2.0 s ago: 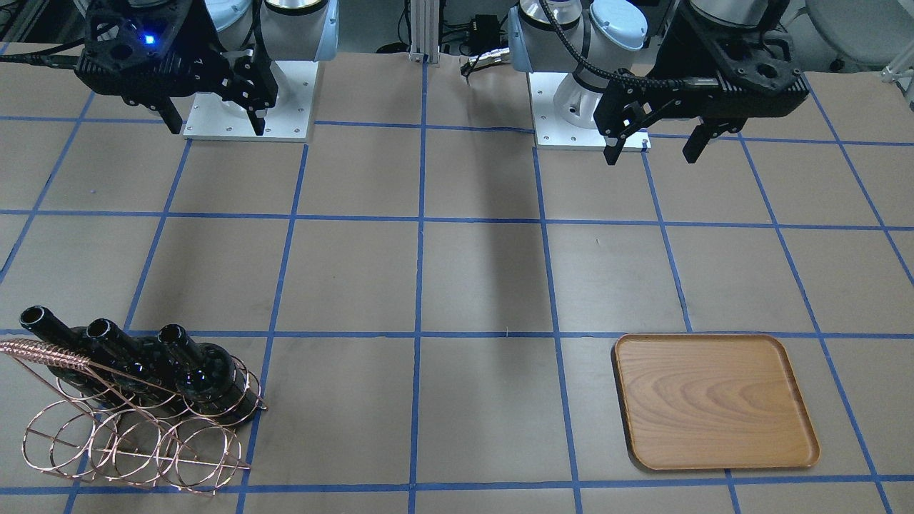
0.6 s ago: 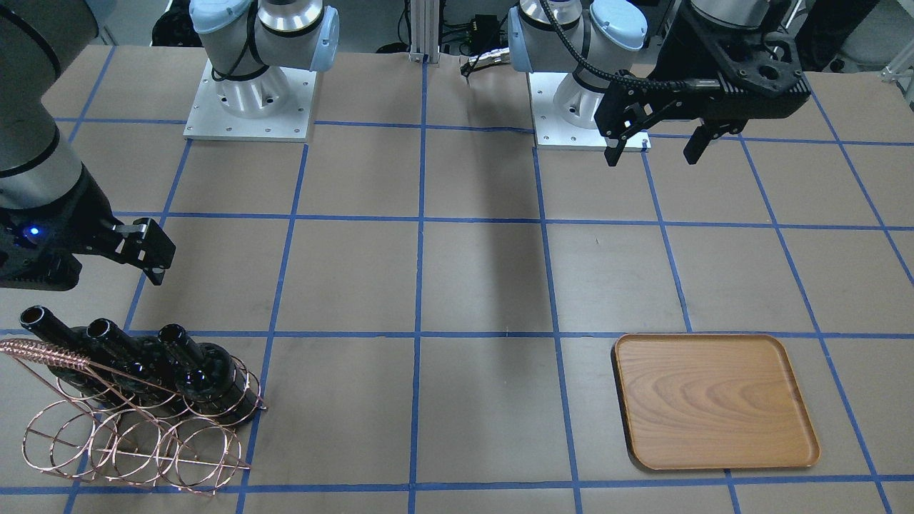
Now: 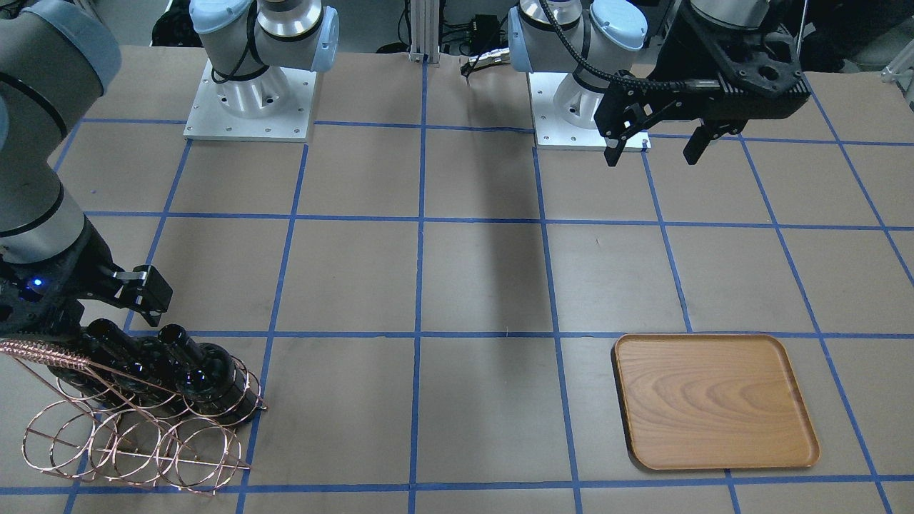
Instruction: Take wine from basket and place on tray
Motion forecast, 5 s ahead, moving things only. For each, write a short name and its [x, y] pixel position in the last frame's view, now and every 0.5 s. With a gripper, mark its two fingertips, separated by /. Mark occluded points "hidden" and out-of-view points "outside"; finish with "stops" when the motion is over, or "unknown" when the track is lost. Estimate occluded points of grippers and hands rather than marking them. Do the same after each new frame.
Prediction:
dark wine bottle: [140, 366] [140, 366] [140, 366] [140, 366] [140, 366] [135, 357] [129, 345] [178, 296] [246, 240] [332, 245] [417, 249]
robot's right gripper: [157, 315]/[84, 312] [157, 332]/[86, 329] [149, 340]/[79, 337] [149, 342]/[90, 339] [146, 342]/[99, 340] [135, 337]/[110, 337] [118, 322]/[92, 322] [90, 236]/[59, 235] [254, 180]/[225, 179] [429, 180]/[405, 180] [495, 201]/[473, 200]

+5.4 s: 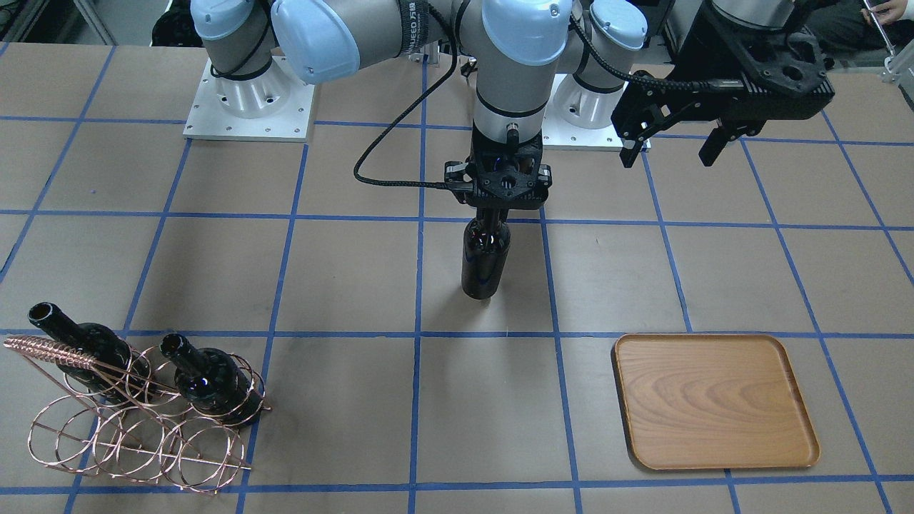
dark wine bottle: [483, 253] [483, 253] [483, 253] [483, 253] [483, 253] [483, 253] [481, 253] [479, 254] [557, 279] [642, 307] [704, 332]
robot's left gripper: [699, 162]/[627, 163] [700, 162]/[629, 162] [699, 164]/[628, 164] [674, 186]/[603, 187] [556, 197]/[492, 201] [514, 195]/[458, 197] [504, 207]/[469, 206] [498, 216]/[473, 216] [524, 224]/[503, 224] [642, 258]/[618, 256] [774, 292]/[750, 288]
robot's right gripper: [499, 213]/[478, 212] [495, 217]/[475, 216] [500, 219]/[444, 218] [368, 224]/[294, 230] [221, 209]/[137, 216] [220, 192]/[138, 197] [235, 183]/[154, 189] [238, 181]/[158, 186] [239, 180]/[159, 187] stops

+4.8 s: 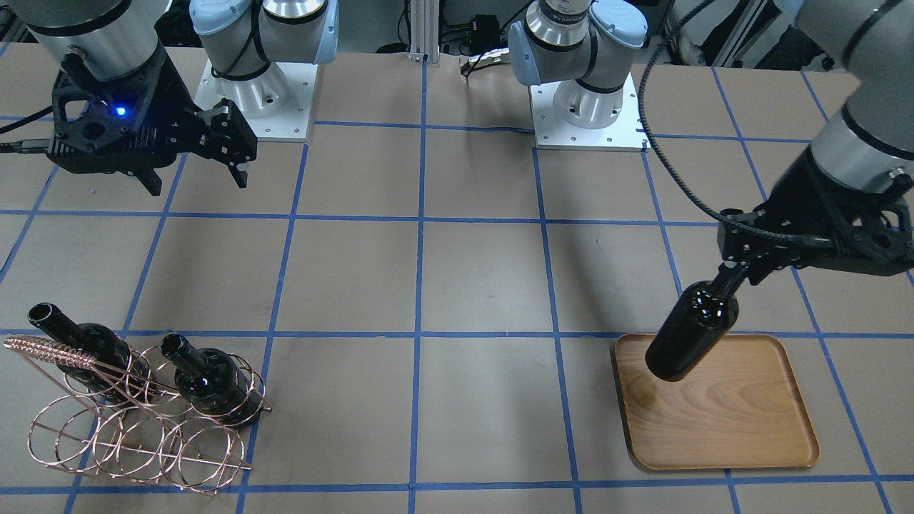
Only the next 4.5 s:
dark wine bottle: [695, 324] [718, 344] [740, 364] [749, 382] stops
robot's left gripper: [742, 280]/[718, 277] [795, 320]/[772, 316] [796, 334]/[773, 329] [808, 334]/[769, 327] [826, 274]/[753, 263] [723, 173]/[648, 170] [644, 157]/[572, 155] stops
robot's right gripper: [244, 180]/[165, 186] [242, 169]/[163, 175] [238, 157]/[159, 162] stops

